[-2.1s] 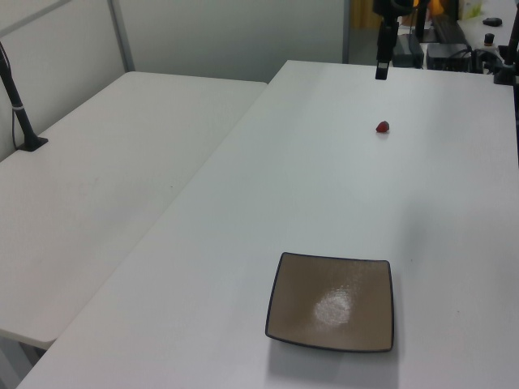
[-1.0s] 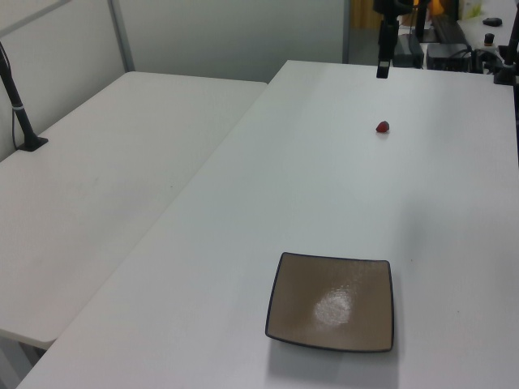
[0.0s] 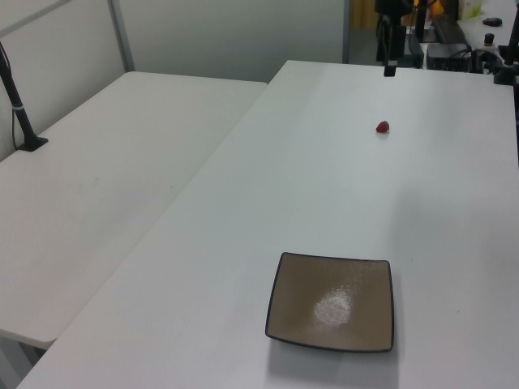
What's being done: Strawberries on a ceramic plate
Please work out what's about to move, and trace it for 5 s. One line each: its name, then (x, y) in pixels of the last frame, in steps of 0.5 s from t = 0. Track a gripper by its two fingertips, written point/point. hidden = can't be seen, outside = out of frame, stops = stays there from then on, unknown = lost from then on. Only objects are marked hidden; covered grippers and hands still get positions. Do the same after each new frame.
red strawberry: (383, 127) (383, 127) (383, 127) (383, 127) (383, 127) (383, 127) (382, 126) (383, 112) (394, 78) (397, 61) (393, 67)
gripper: (381, 63)/(388, 78) (382, 57)/(383, 71) (381, 65)/(382, 79) (382, 84)/(382, 98) (383, 107)/(383, 121) (385, 118)/(385, 132) (384, 126)/(385, 130) (385, 117)/(385, 122) (396, 77)/(398, 81) (400, 60)/(403, 64) (394, 68)/(397, 73)

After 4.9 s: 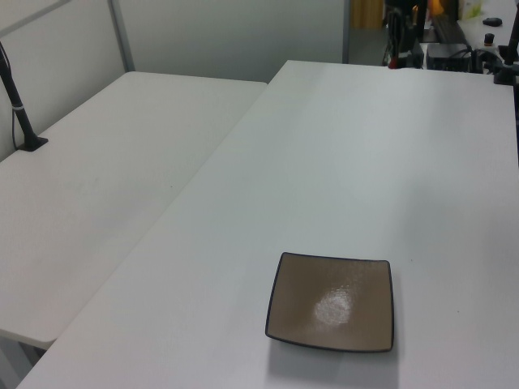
red strawberry: (395, 63) (386, 94) (376, 145) (355, 205) (334, 261) (328, 296) (328, 316) stops
gripper: (396, 65)/(399, 69) (388, 92)/(391, 98) (378, 145)/(380, 153) (358, 206)/(357, 216) (338, 259)/(336, 269) (333, 297)/(330, 308) (334, 299)/(330, 319) (338, 261)/(332, 292) (379, 145)/(368, 169) (397, 78)/(386, 95) (394, 64)/(391, 80)

